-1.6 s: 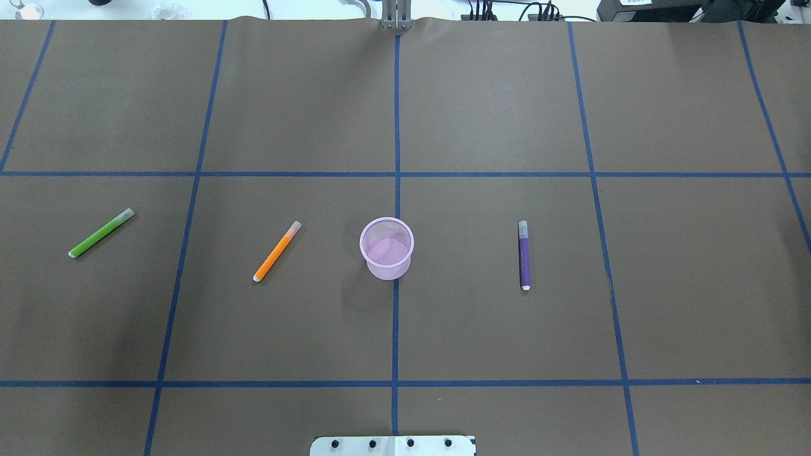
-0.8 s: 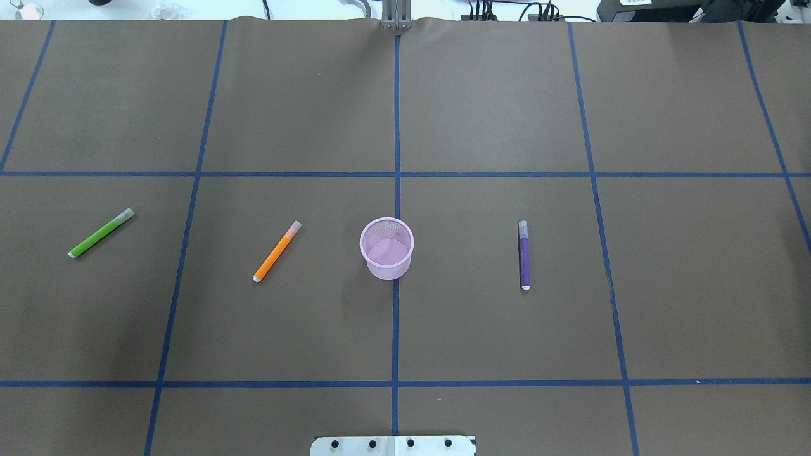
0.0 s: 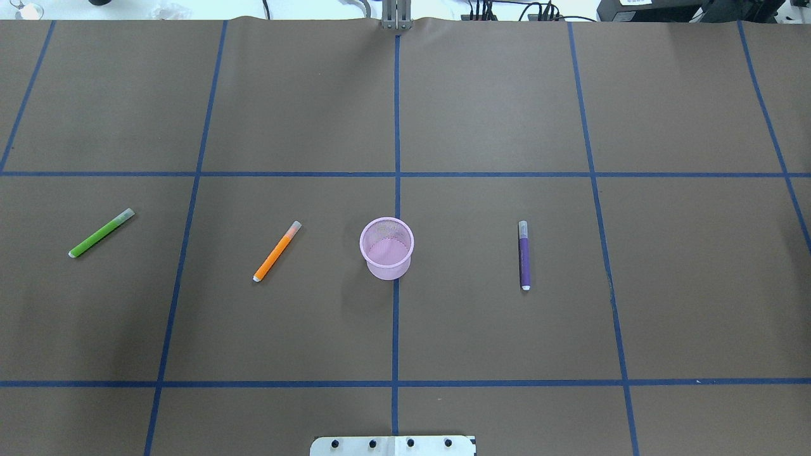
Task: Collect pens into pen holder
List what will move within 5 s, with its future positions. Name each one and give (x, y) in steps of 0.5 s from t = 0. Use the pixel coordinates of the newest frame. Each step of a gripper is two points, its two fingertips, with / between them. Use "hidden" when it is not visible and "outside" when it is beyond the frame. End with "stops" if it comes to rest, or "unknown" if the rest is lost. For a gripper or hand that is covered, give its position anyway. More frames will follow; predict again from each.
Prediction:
yellow pen: hidden hidden hidden (731, 174) (575, 179) (463, 182) (404, 187) (385, 195) (383, 209) (386, 220) (387, 226)
robot's left gripper: outside outside outside outside outside outside outside outside outside outside (7, 147)/(50, 155)
robot's right gripper: outside outside outside (725, 168)/(734, 169) (561, 172)/(570, 175) (453, 177)/(462, 180) (397, 184)/(407, 186) (382, 187)/(392, 188) (381, 201)/(391, 202) (384, 208)/(393, 208) (370, 204)/(409, 208)

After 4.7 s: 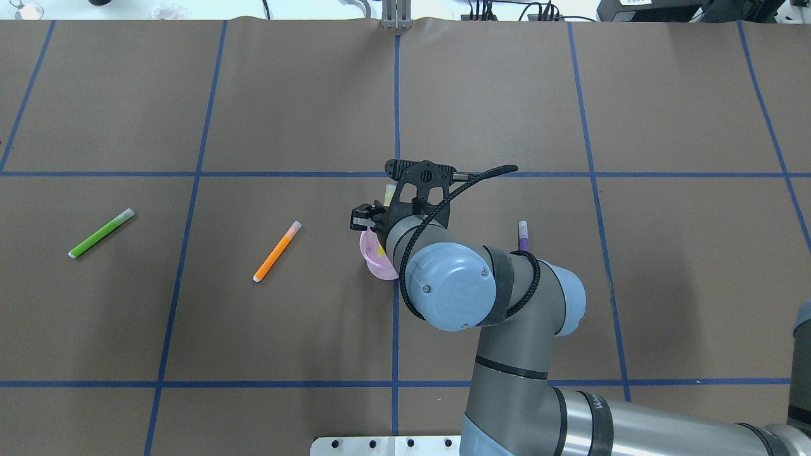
yellow pen: (387, 223) (387, 229) (387, 234) stops
green pen: (101, 233) (101, 233) (101, 233) (101, 233) (101, 233) (101, 233) (101, 233) (101, 233) (100, 231) (119, 223) (171, 207)
robot's left gripper: outside (34, 157)/(75, 167) (50, 178)/(80, 205) (69, 193)/(93, 225) (86, 203)/(109, 237) (99, 205)/(117, 233) (104, 210)/(118, 230) (105, 212)/(117, 230) (107, 214)/(117, 229) (113, 223)/(117, 228) (156, 200)/(161, 205)
robot's right gripper: (379, 207)/(395, 208) (378, 200)/(431, 206) (470, 178)/(521, 185) (540, 171)/(589, 177) (571, 174)/(621, 177) (575, 172)/(624, 176) (576, 170)/(625, 173) (576, 169)/(625, 172) (576, 169)/(625, 173) (578, 166)/(628, 170) (585, 156)/(635, 162)

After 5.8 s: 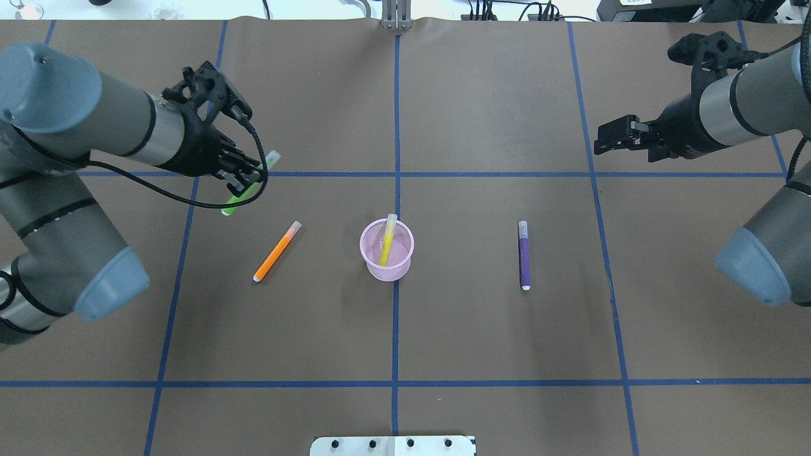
green pen: (251, 182) (306, 192) (361, 202) (413, 212) hidden hidden hidden (393, 241) stops
robot's left gripper: (280, 168)/(285, 175) (368, 179)/(375, 187) (393, 196)/(399, 204) (413, 200)/(418, 208) (417, 206)/(422, 214) (409, 210)/(415, 220) (406, 197)/(428, 230) (372, 163)/(402, 194) (277, 156)/(311, 175) (205, 154)/(253, 175) (196, 173)/(243, 193)
robot's right gripper: (599, 149)/(648, 156) (600, 150)/(649, 157) (599, 151)/(649, 157) (599, 151)/(648, 158) (599, 151)/(648, 158) (599, 151)/(648, 158) (599, 152)/(648, 159) (598, 156)/(647, 164) (562, 191)/(610, 200) (520, 229)/(567, 234) (510, 232)/(557, 235)

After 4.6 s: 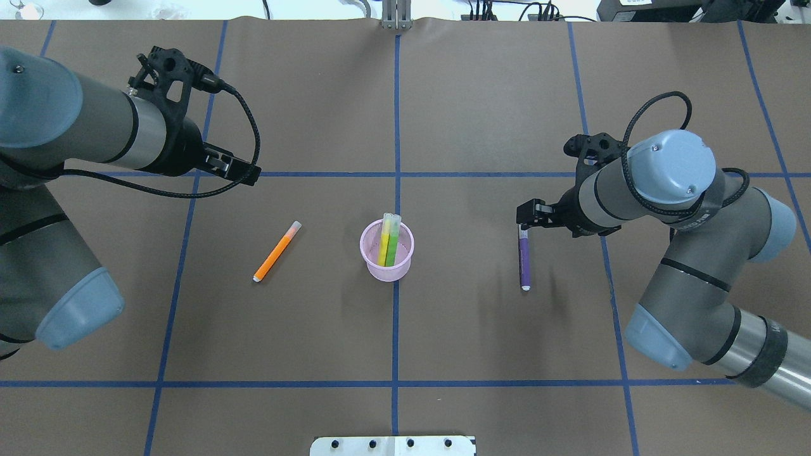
purple pen: (525, 256) (525, 256) (525, 256) (525, 256) (525, 256) (526, 255) (523, 251) (491, 228) (435, 220) (410, 216) (399, 212)
robot's left gripper: (204, 156)/(251, 177) (195, 175)/(241, 195) (189, 180)/(235, 200) (188, 180)/(235, 199) (188, 180)/(235, 198) (188, 180)/(235, 199) (186, 182)/(232, 200) stops
robot's right gripper: (517, 230)/(564, 235) (511, 233)/(558, 235) (518, 238)/(559, 238) (509, 244)/(541, 245) (514, 245)/(538, 246) (521, 246)/(533, 246) (517, 237)/(526, 238) (484, 217)/(494, 217) (426, 208)/(436, 207) (397, 203)/(407, 202) (394, 200)/(404, 198)

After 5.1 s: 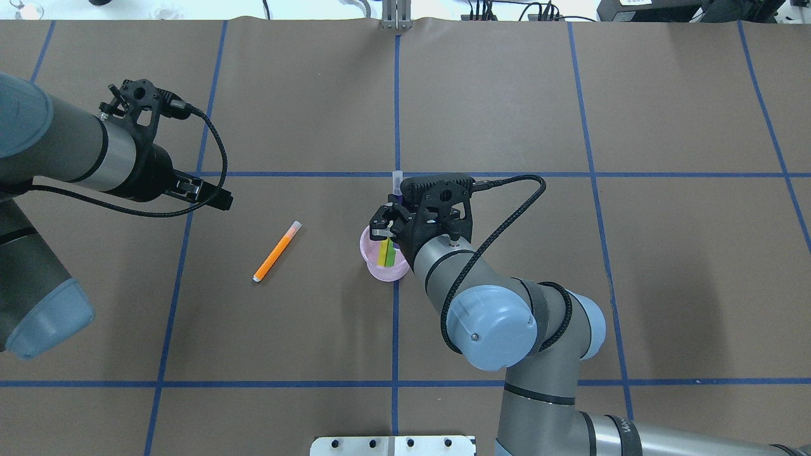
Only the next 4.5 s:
purple pen: (397, 212) (391, 212) (389, 218) (389, 228) (389, 239) stops
robot's left gripper: (182, 187)/(229, 203) (183, 188)/(230, 204) (186, 189)/(232, 205) (190, 188)/(237, 204) (225, 193)/(269, 211) (252, 216)/(286, 240) (272, 230)/(300, 251) (275, 233)/(297, 250) (277, 237)/(295, 252) (278, 239)/(293, 251)
robot's right gripper: (392, 200)/(403, 198) (387, 203)/(397, 202) (387, 205)/(399, 203) (380, 206)/(432, 201) (447, 192)/(496, 191) (532, 166)/(578, 171) (580, 164)/(626, 169) stops

